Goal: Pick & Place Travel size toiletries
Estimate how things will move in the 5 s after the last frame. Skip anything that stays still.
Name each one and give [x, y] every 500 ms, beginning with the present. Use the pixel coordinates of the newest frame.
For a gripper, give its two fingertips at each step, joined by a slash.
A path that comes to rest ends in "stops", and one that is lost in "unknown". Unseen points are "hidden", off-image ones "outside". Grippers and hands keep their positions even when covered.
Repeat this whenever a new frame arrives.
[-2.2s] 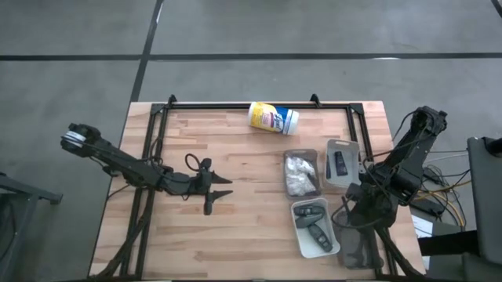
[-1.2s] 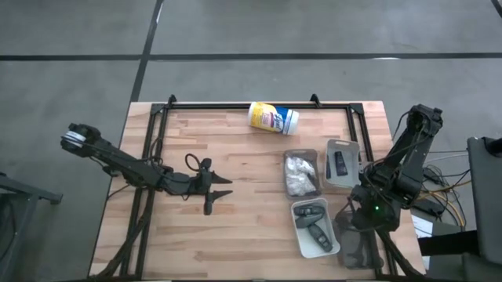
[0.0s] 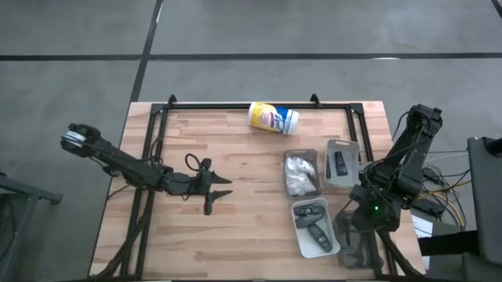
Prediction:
disposable razor: hidden hidden hidden hidden hidden hidden hidden [194, 180] [195, 180] [201, 182] [213, 181]
robot's left gripper: [232, 182]/[232, 190] [231, 182]/[232, 190] [230, 185]/[230, 194] [219, 184]/[220, 192] [213, 187]/[214, 196] [193, 183]/[194, 191] [183, 182]/[186, 189] [184, 186]/[187, 192] [187, 189]/[187, 191] [196, 190]/[197, 192] [219, 186]/[220, 188]
robot's right gripper: [352, 220]/[355, 215] [339, 217]/[341, 210] [331, 208]/[332, 201] [327, 209]/[327, 204] [322, 211]/[322, 206] [313, 209]/[313, 203] [309, 211]/[310, 203] [309, 213]/[309, 204] [309, 211]/[309, 206] [305, 201]/[305, 199] [301, 196]/[303, 189]

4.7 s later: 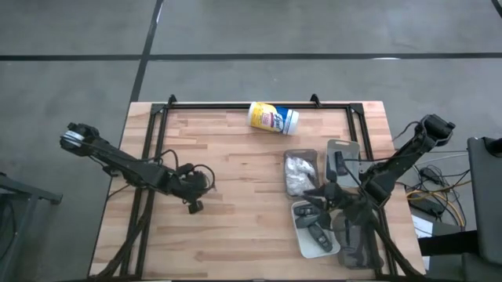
disposable razor: [206, 183] [218, 181] [231, 179] [233, 175] [241, 185] [249, 190] [258, 195] [262, 196] stops
robot's left gripper: [205, 190]/[206, 192] [226, 183]/[227, 185] [233, 178]/[233, 180] [235, 173]/[235, 176] [245, 183]/[245, 186] [258, 193]/[258, 195] [263, 195]/[262, 197] stops
robot's right gripper: [303, 197]/[303, 193] [300, 197]/[302, 188] [296, 189]/[300, 179] [287, 194]/[290, 186] [264, 205]/[265, 199] [260, 198]/[261, 194] [260, 200]/[261, 192] [260, 204]/[260, 194] [259, 199]/[259, 193] [259, 198]/[259, 197] [260, 199]/[260, 197]

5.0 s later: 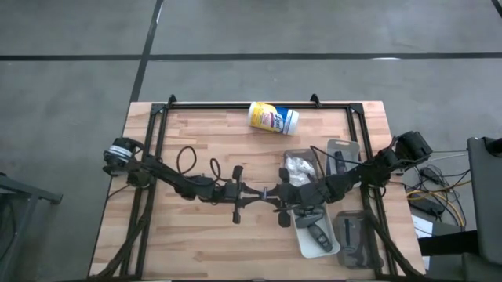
disposable razor: [264, 194] [263, 194] [267, 193] [282, 195] [303, 201] [326, 213] [339, 224] [348, 230] [351, 233] [353, 236] [354, 237]
robot's left gripper: [264, 194]/[264, 197] [262, 192]/[262, 198] [257, 188]/[256, 198] [248, 185]/[248, 195] stops
robot's right gripper: [260, 199]/[260, 197] [260, 199]/[260, 198] [264, 198]/[264, 197] [278, 202]/[278, 200] [303, 207]/[303, 205] [326, 222]/[325, 220] [345, 237]/[345, 236] [355, 238]/[355, 237] [359, 242]/[359, 240] [358, 244]/[359, 239] [351, 241]/[351, 234]

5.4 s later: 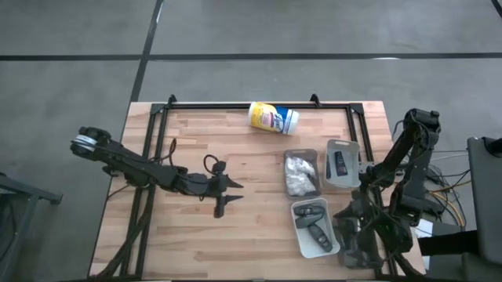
disposable razor: hidden hidden hidden hidden [196, 179] [203, 181] [215, 182] [228, 183] [242, 184] [259, 185] [271, 190]
robot's left gripper: [244, 186]/[244, 195] [229, 183]/[230, 192] [210, 176]/[212, 184] [198, 168]/[201, 176] [192, 175]/[195, 182] [196, 180]/[197, 183] [214, 184]/[215, 187] [226, 183]/[226, 185] [240, 182]/[240, 184] [259, 184]/[259, 186] [268, 187]/[268, 189]
robot's right gripper: [334, 227]/[334, 217] [321, 225]/[320, 216] [317, 223]/[317, 216] [313, 219]/[313, 214] [313, 221]/[313, 217] [313, 222]/[312, 216] [310, 218]/[309, 210] [305, 212]/[306, 202] [300, 202]/[302, 192] [289, 197]/[292, 189] [276, 197]/[277, 192]

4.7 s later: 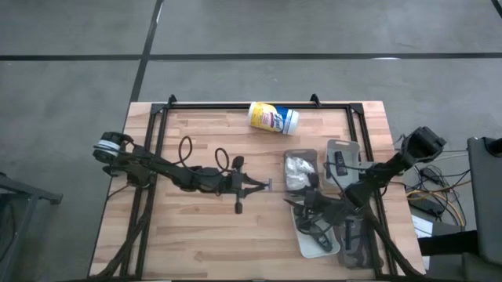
disposable razor: [266, 186] [271, 191] [271, 193] [271, 193] [271, 193] [271, 193] [271, 193] [276, 191] [286, 185] [297, 182] [307, 185]
robot's left gripper: [264, 183]/[264, 186] [270, 188]/[269, 190] [270, 189]/[270, 192] [270, 190]/[270, 192] [270, 190]/[269, 193] [270, 190]/[269, 192] [270, 190]/[269, 193] [269, 190]/[269, 193] [265, 186]/[264, 194] [233, 167]/[232, 175] [207, 150]/[207, 159]
robot's right gripper: [284, 198]/[286, 192] [272, 196]/[273, 189] [266, 197]/[266, 185] [258, 200]/[259, 187] [255, 197]/[255, 192] [257, 196]/[257, 192] [259, 196]/[259, 192] [259, 195]/[260, 193] [272, 190]/[272, 188] [294, 182]/[295, 180] [302, 189]/[302, 188]

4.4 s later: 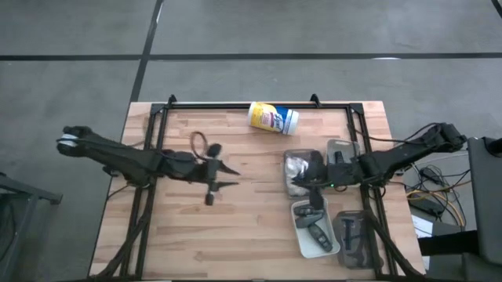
disposable razor: [295, 181] [305, 184] [315, 187] [325, 190] hidden hidden hidden hidden hidden hidden [345, 222]
robot's left gripper: [241, 174]/[240, 182] [210, 152]/[210, 161] [208, 151]/[207, 159] [211, 153]/[211, 161] [214, 154]/[214, 163] [217, 156]/[216, 165] [219, 158]/[219, 167] [223, 160]/[222, 169] stops
robot's right gripper: [291, 183]/[291, 181] [299, 187]/[300, 185] [311, 199]/[311, 197] [327, 205]/[327, 204] [349, 226]/[350, 224] [354, 227]/[356, 223] [353, 228]/[356, 222] [351, 228]/[357, 222] [341, 224]/[344, 215] [326, 225]/[323, 215] [330, 217]/[328, 209]

